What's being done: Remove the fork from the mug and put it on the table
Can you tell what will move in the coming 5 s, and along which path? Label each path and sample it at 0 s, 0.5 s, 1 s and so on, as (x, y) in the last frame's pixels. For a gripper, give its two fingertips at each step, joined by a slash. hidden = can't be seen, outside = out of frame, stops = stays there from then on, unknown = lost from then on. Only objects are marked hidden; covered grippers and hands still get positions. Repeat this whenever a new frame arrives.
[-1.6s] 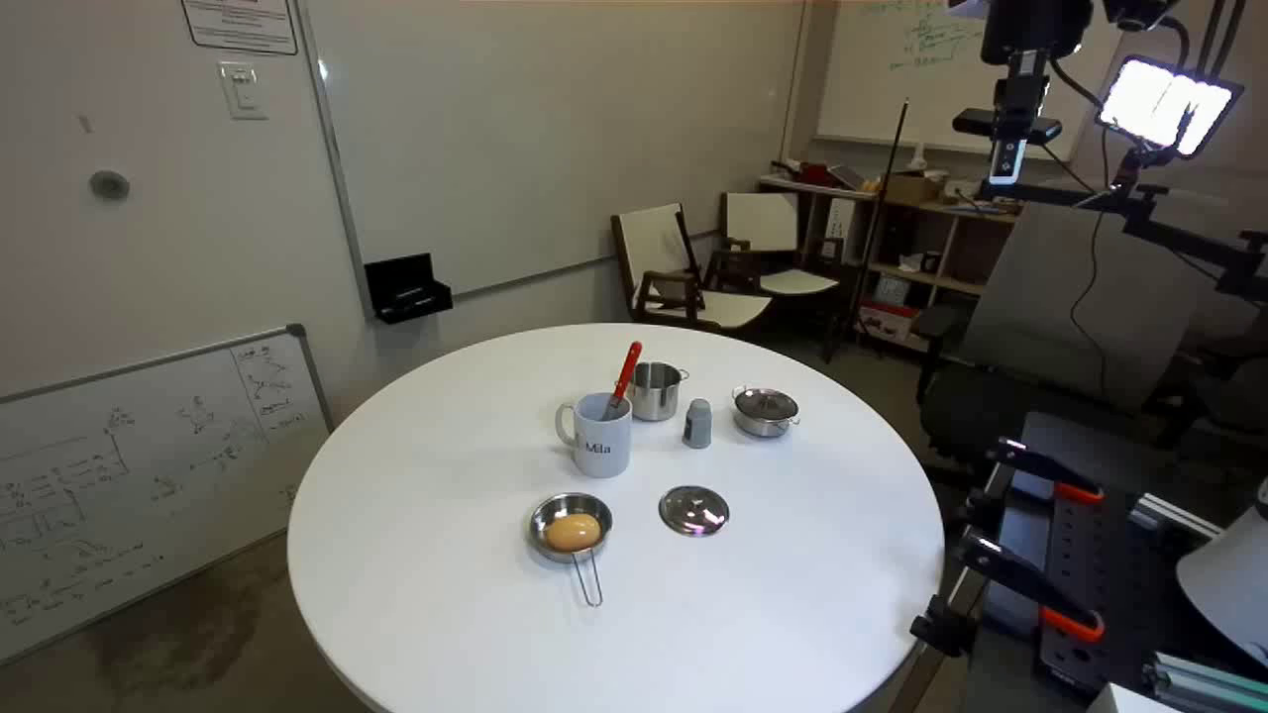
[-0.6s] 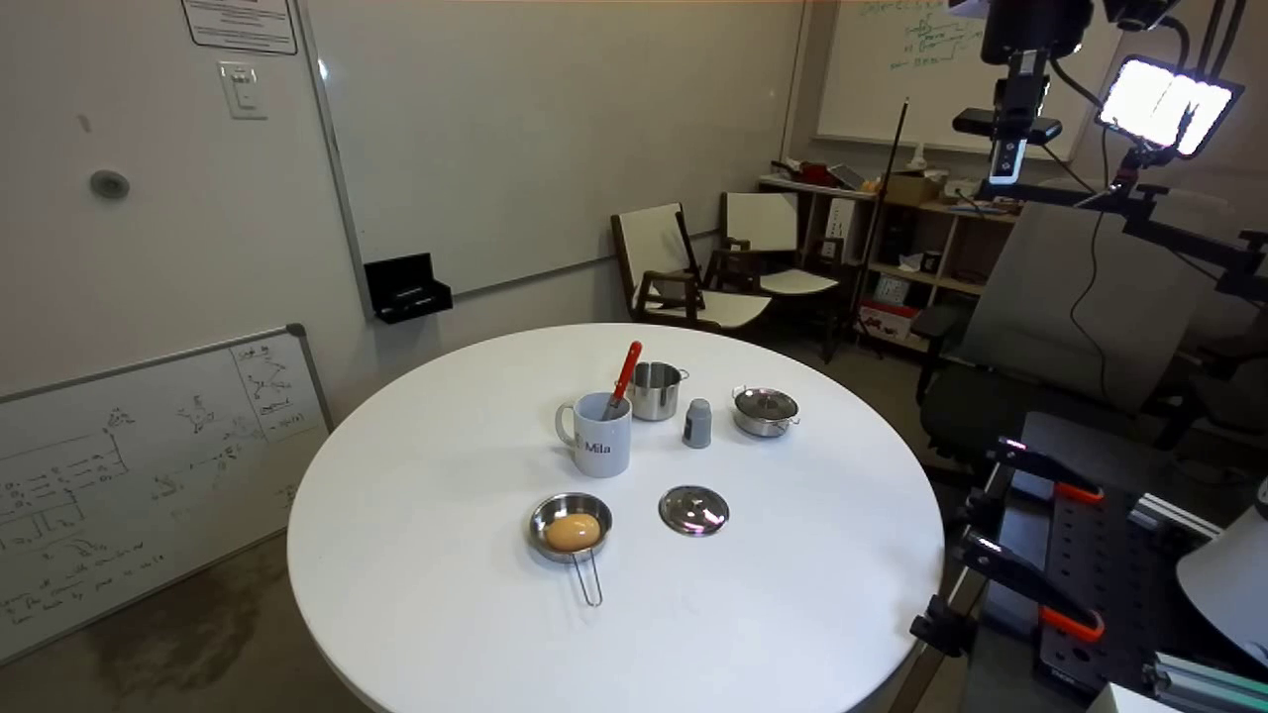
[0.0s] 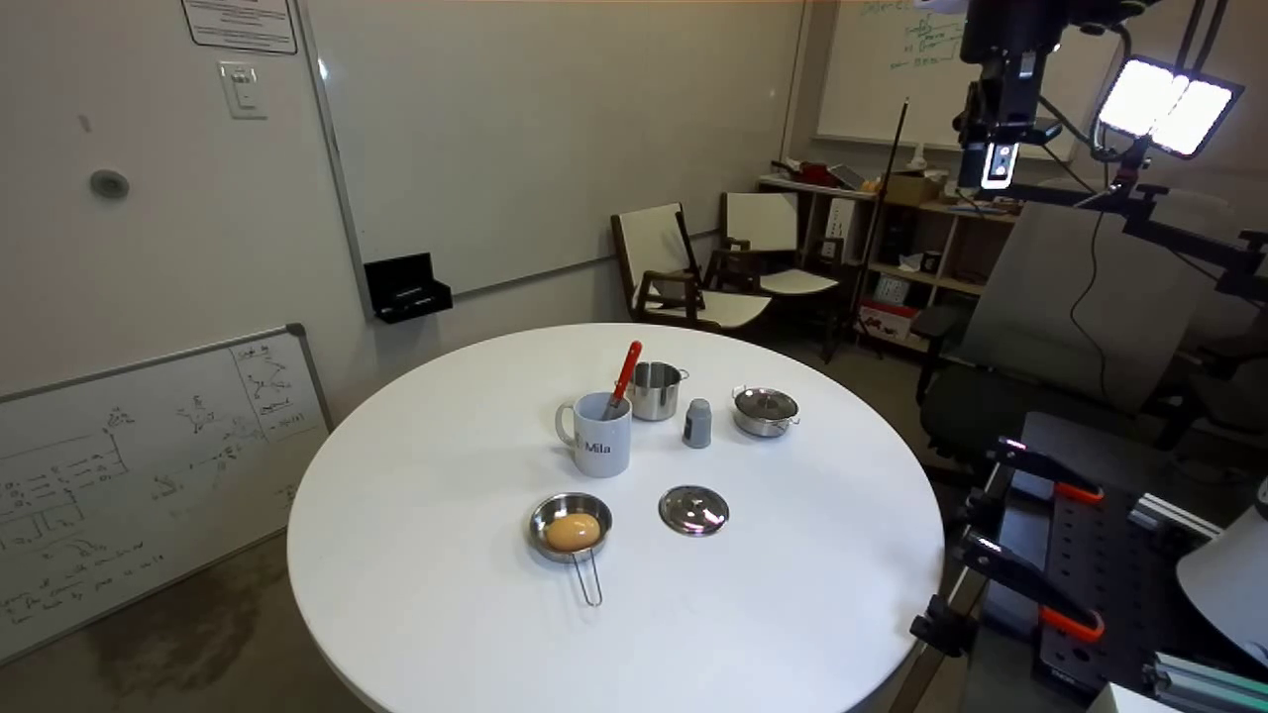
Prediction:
gripper: (968, 186)/(990, 189) (884, 226)/(926, 241) (815, 268)/(865, 289) (801, 265)/(853, 286) (714, 290)/(773, 312) (655, 317)/(714, 335) (621, 325)/(676, 342) (615, 331)/(670, 348) (619, 341)/(673, 358) (615, 345)/(668, 361) (618, 358)/(652, 369)

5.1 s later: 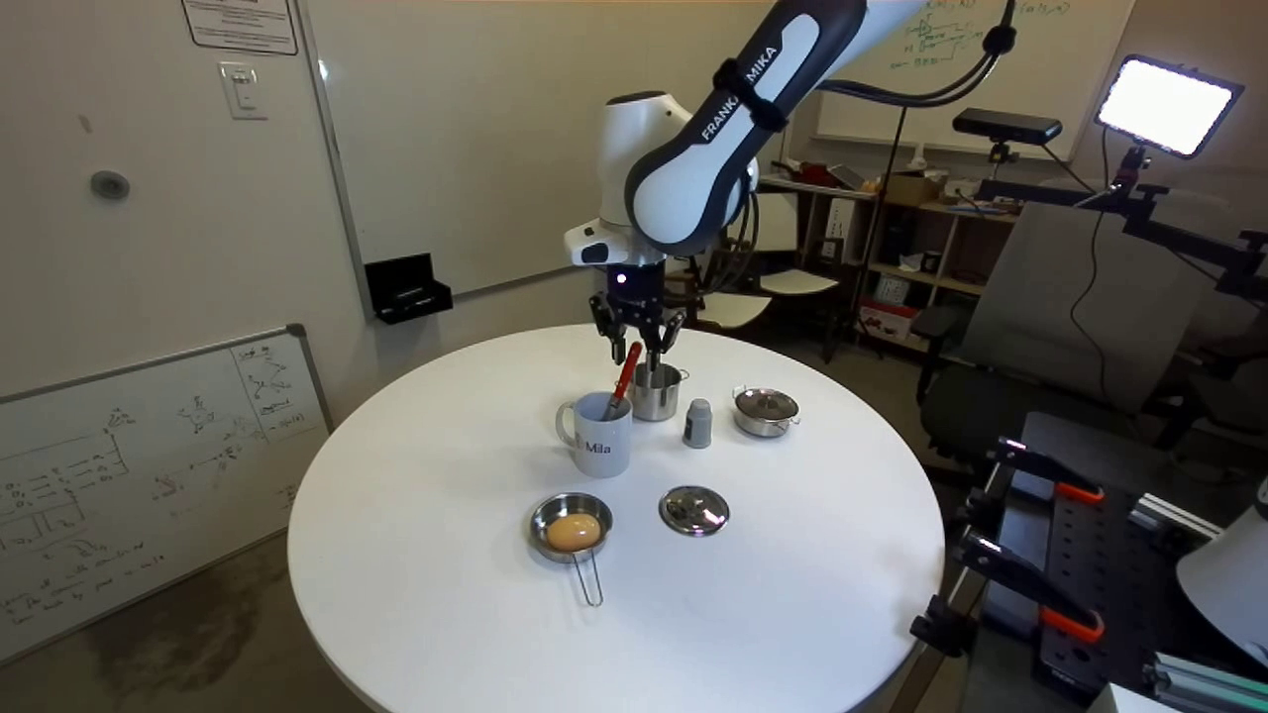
fork with red handle: (618, 398) (617, 372) (617, 345) (619, 320) (671, 325) (702, 363) (688, 397) (693, 424) (703, 436) (712, 445) (721, 464)
gripper: (620, 360)/(650, 369) (626, 362)/(638, 365) (622, 331)/(633, 335) (629, 272)/(641, 276) (690, 279)/(701, 283) (738, 326)/(747, 332) (729, 363)/(735, 371) (736, 394)/(740, 402) (752, 415)/(755, 423) (754, 419)/(756, 429) (749, 429)/(755, 452)

